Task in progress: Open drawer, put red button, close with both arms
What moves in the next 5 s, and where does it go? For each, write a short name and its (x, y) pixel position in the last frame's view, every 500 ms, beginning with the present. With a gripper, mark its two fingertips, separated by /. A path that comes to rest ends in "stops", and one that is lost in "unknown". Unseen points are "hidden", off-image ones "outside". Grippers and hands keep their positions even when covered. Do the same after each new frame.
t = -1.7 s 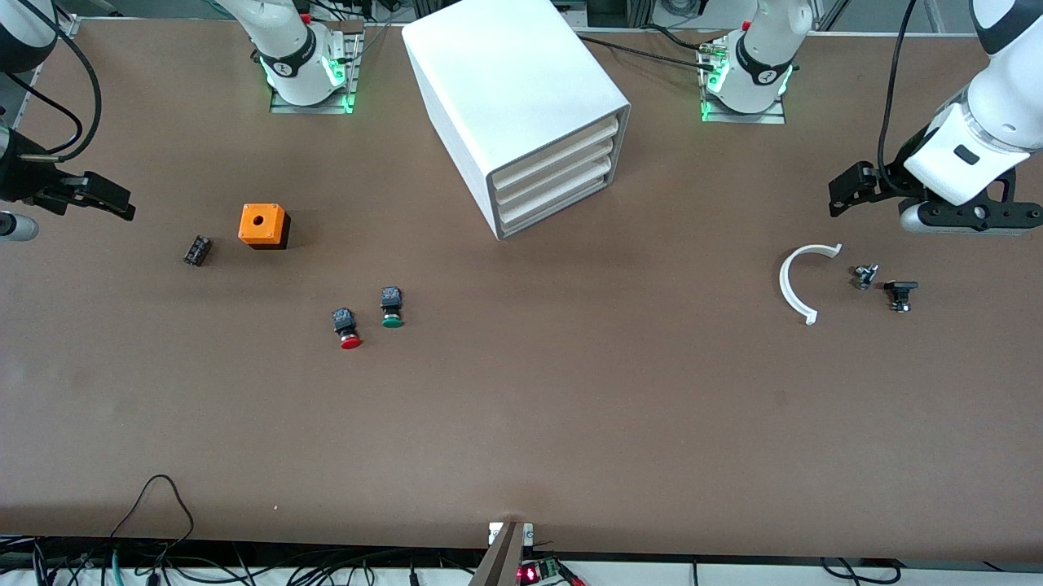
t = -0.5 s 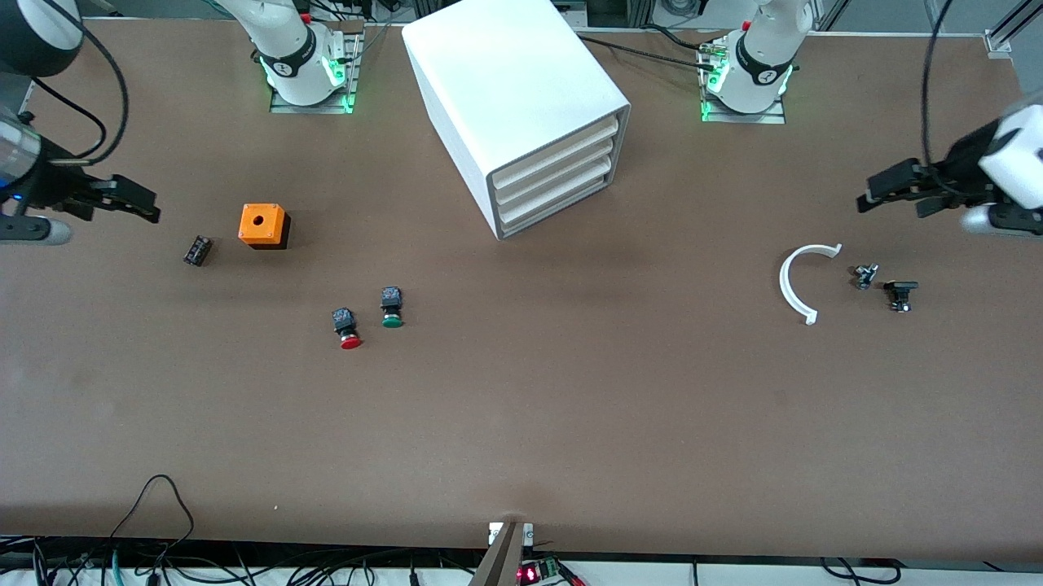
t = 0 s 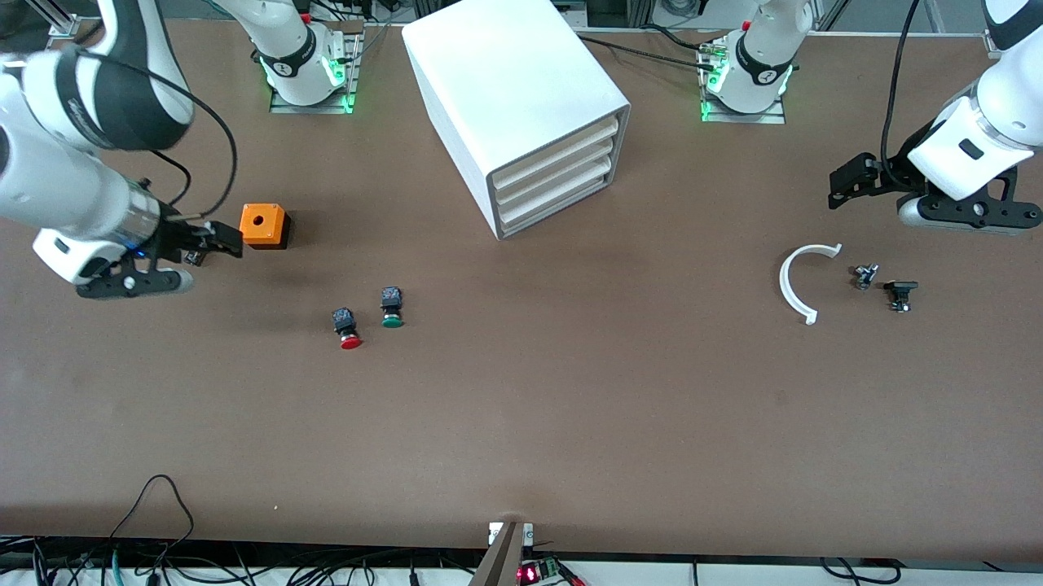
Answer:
red push button: (345, 327) (345, 327) (345, 327) (345, 327) (345, 327) (345, 327) (345, 327) (345, 329) (354, 335) (382, 344) (482, 295)
white drawer: (526, 124) (526, 124) (526, 124) (526, 124) (526, 124) (526, 124) (546, 151) (579, 199) (585, 208) stops
robot's left gripper: (831, 203)/(894, 209) (807, 221)/(864, 228) (697, 228)/(736, 240) (608, 203)/(632, 213) (569, 168)/(587, 177) (563, 157)/(579, 166) (572, 169)/(577, 172) (621, 224)/(626, 226) (689, 270)/(710, 280) (820, 236)/(869, 259) (874, 197)/(942, 206)
robot's right gripper: (183, 258)/(238, 254) (246, 281)/(298, 276) (275, 303)/(322, 292) (300, 317)/(343, 302) (310, 320)/(351, 305) (314, 322)/(354, 307) (318, 323)/(354, 309) (326, 326)/(350, 317) (327, 333)/(345, 326) (353, 345)/(373, 333) (467, 305)/(480, 284)

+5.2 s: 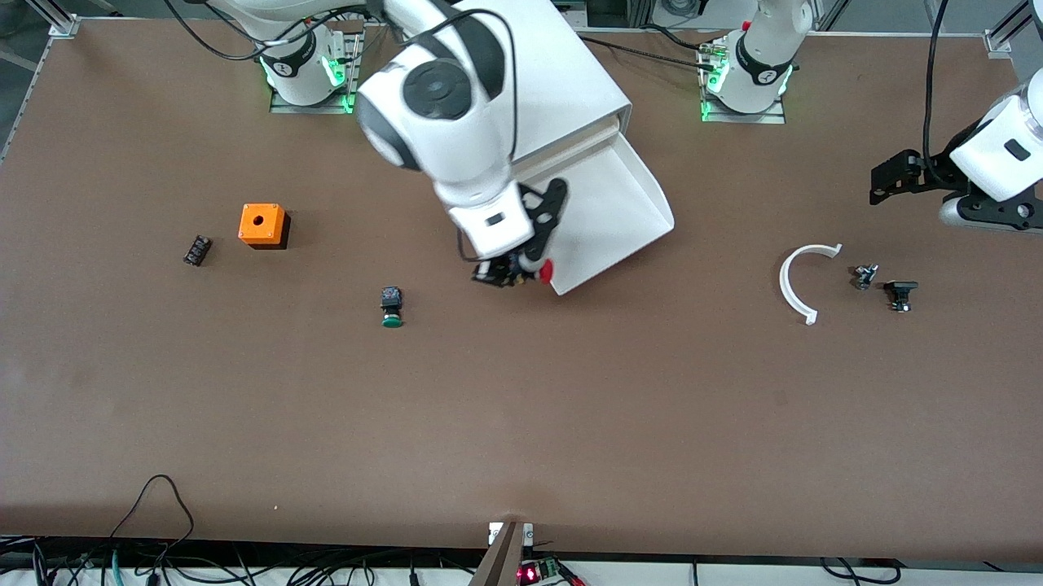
red push button: (528, 269) (575, 240) (586, 222) (583, 230) (583, 230) (583, 230) (583, 230) (564, 203) (545, 175) hidden hidden
white drawer: (585, 208) (585, 208) (585, 208) (585, 208) (585, 208) (585, 208) (585, 208) (561, 175) (537, 140) (531, 131) (530, 129)
robot's left gripper: (873, 199)/(940, 206) (875, 200)/(941, 207) (877, 201)/(943, 207) (876, 201)/(942, 207) (874, 206)/(940, 213) (798, 249)/(855, 255) (668, 291)/(713, 284) (634, 275)/(675, 268) (578, 211)/(620, 207) (575, 197)/(617, 194) (662, 255)/(709, 248)
robot's right gripper: (510, 282)/(519, 261) (562, 258)/(561, 238) (573, 239)/(569, 221) (573, 246)/(567, 215) (530, 256)/(544, 211) (380, 308)/(433, 277) (255, 317)/(315, 320) (141, 296)/(201, 313) (62, 236)/(127, 251) (73, 214)/(139, 224) (78, 211)/(142, 218)

